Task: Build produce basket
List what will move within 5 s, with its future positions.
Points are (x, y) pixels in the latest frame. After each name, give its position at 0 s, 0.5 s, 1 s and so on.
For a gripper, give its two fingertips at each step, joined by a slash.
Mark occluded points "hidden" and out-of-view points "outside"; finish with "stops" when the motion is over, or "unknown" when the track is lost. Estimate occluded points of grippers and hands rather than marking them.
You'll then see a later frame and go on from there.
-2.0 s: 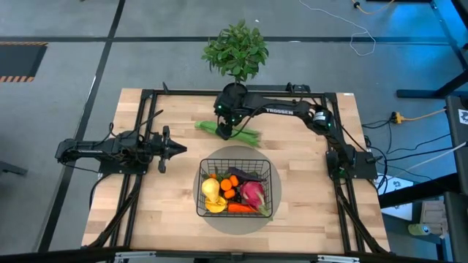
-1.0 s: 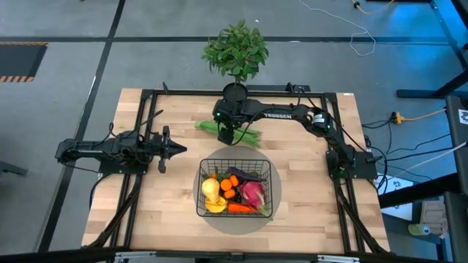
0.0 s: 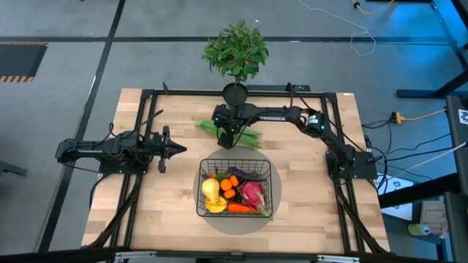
green celery bunch: (229, 133) (229, 133) (224, 129) (225, 113) (231, 136) (247, 171) (247, 189) (251, 188) (245, 185) (240, 186) (237, 188)
robot's right gripper: (225, 139)/(229, 130) (225, 137)/(228, 133) (223, 129)/(223, 129) (221, 114)/(221, 113) (228, 133)/(228, 133) (247, 172)/(247, 171) (249, 191)/(249, 191) (249, 189)/(249, 189) (240, 186)/(240, 185) (242, 188)/(242, 188) (238, 191)/(239, 190)

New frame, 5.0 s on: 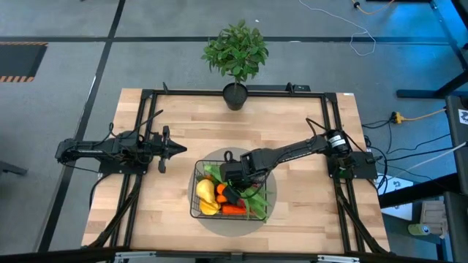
robot's right gripper: (238, 191)/(239, 190) (246, 187)/(246, 187) (241, 185)/(242, 184) (241, 189)/(243, 187) (241, 188)/(243, 187) (239, 187)/(243, 183) (233, 181)/(240, 174) (234, 187)/(240, 179) (234, 200)/(240, 192) (229, 203)/(234, 194) (232, 195)/(238, 186)

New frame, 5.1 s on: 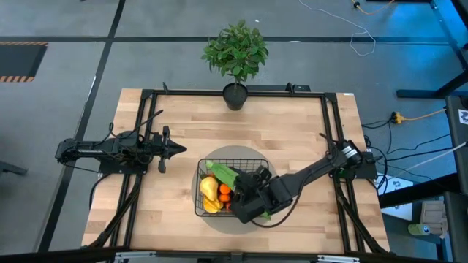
robot's right gripper: (235, 192)/(242, 183) (231, 172)/(238, 165) (227, 176)/(233, 169) (225, 178)/(231, 171) (233, 174)/(240, 167) (198, 191)/(201, 181) (182, 191)/(183, 181) (182, 191)/(183, 181) (190, 189)/(191, 179) stops

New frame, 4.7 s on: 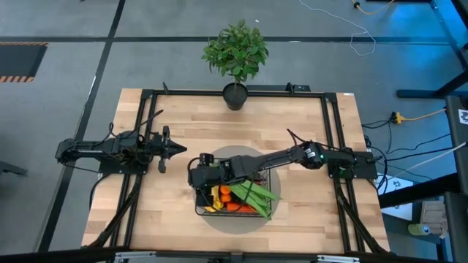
robot's right gripper: (192, 187)/(193, 177) (194, 195)/(195, 185) (221, 186)/(220, 175) (243, 161)/(244, 150) (268, 143)/(270, 134) (281, 140)/(283, 131) (285, 151)/(286, 142) (293, 157)/(292, 147) stops

